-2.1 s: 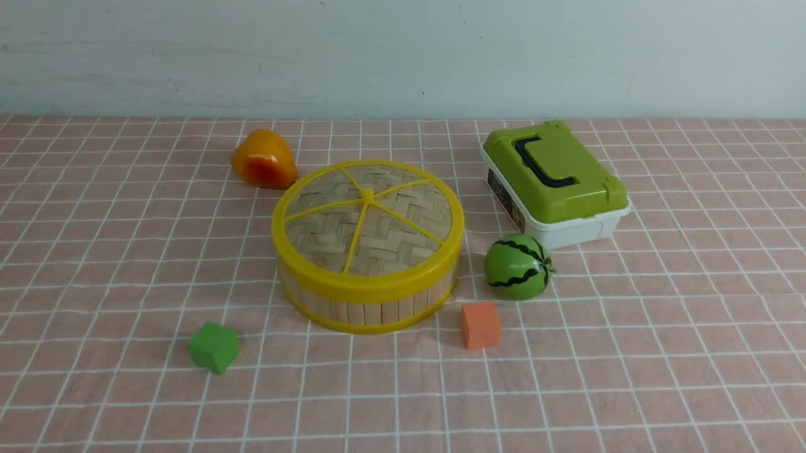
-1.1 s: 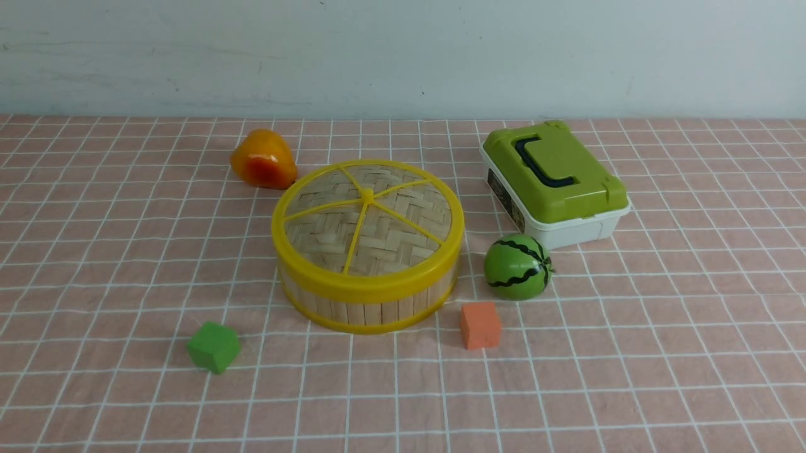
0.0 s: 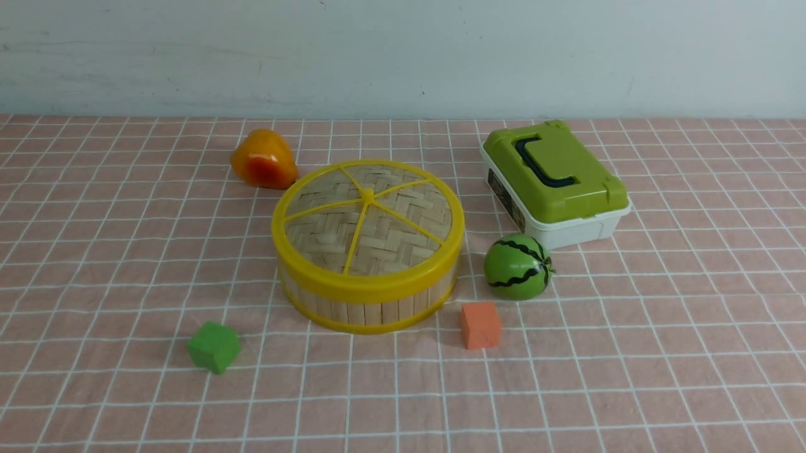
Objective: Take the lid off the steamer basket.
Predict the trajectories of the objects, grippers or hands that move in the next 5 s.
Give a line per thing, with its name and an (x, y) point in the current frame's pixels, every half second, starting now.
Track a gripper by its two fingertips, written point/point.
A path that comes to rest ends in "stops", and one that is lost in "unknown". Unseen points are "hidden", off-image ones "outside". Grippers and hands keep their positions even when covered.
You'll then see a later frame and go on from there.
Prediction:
yellow-rimmed woven steamer lid: (369, 226) (369, 226) (369, 226) (369, 226) (369, 226) (369, 226) (369, 226) (369, 226) (369, 226) (275, 126) (209, 139)
robot's left gripper: outside outside outside outside (233, 231)/(233, 231) (353, 169)/(356, 169) (355, 186)/(389, 194) (359, 189)/(389, 195) (370, 193)/(379, 195) (320, 87)/(332, 89) (123, 137)/(135, 135)

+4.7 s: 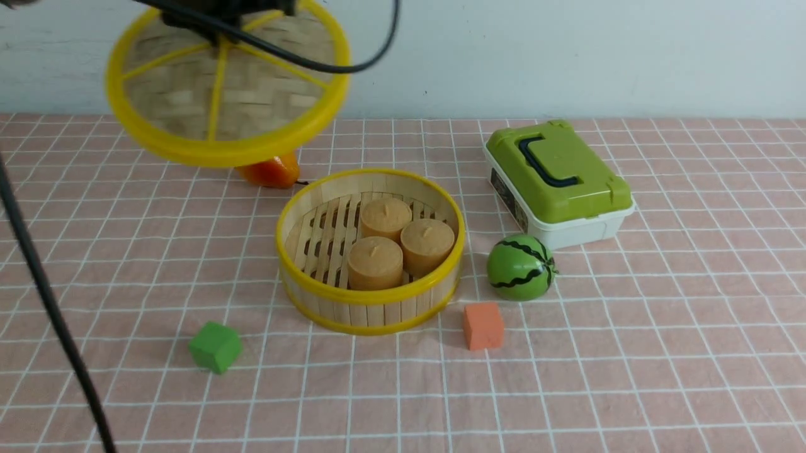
yellow-rimmed woven steamer lid: (228, 76) (200, 171) (178, 248) stops
robot's left gripper: (211, 31)/(224, 33) (138, 193)/(149, 191) (152, 206)/(181, 200) outside outside outside outside outside stops

